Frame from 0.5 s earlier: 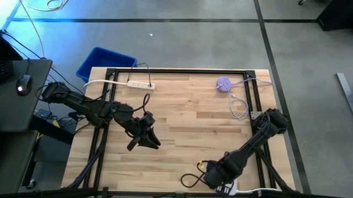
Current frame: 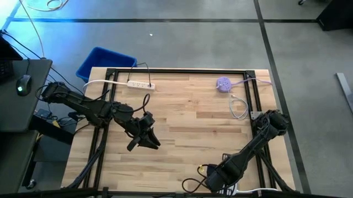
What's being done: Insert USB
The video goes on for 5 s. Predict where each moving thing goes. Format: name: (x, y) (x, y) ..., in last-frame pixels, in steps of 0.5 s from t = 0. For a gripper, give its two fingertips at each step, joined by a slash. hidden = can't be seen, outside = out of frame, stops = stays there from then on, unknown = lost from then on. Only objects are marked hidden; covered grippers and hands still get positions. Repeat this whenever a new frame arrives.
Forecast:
robot's left gripper: (160, 146)/(158, 148) (160, 146)/(159, 148) (160, 146)/(159, 148) (160, 145)/(159, 148) (161, 144)/(160, 146) (160, 144)/(159, 146) (159, 141)/(158, 143) (130, 110)/(128, 112) (109, 86)/(109, 86) (125, 93)/(125, 93) (136, 99)/(136, 99)
robot's right gripper: (226, 179)/(226, 179) (224, 177)/(224, 177) (223, 176)/(223, 176) (221, 181)/(222, 175) (211, 183)/(212, 171) (192, 167)/(193, 156) (189, 139)/(192, 131) (213, 104)/(215, 100) (259, 76)/(259, 76) (245, 98)/(245, 98) (225, 114)/(225, 114)

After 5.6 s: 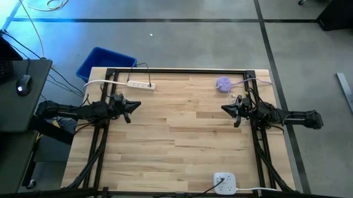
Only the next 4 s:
robot's left gripper: (141, 103)/(141, 103) (142, 105)/(142, 105) (137, 97)/(137, 97) (136, 95)/(136, 95) (135, 93)/(135, 93) (140, 111)/(140, 111) stops
robot's right gripper: (221, 107)/(221, 107) (221, 107)/(221, 107) (223, 106)/(223, 106) (223, 106)/(223, 106) (222, 107)/(222, 107) (222, 117)/(222, 117) stops

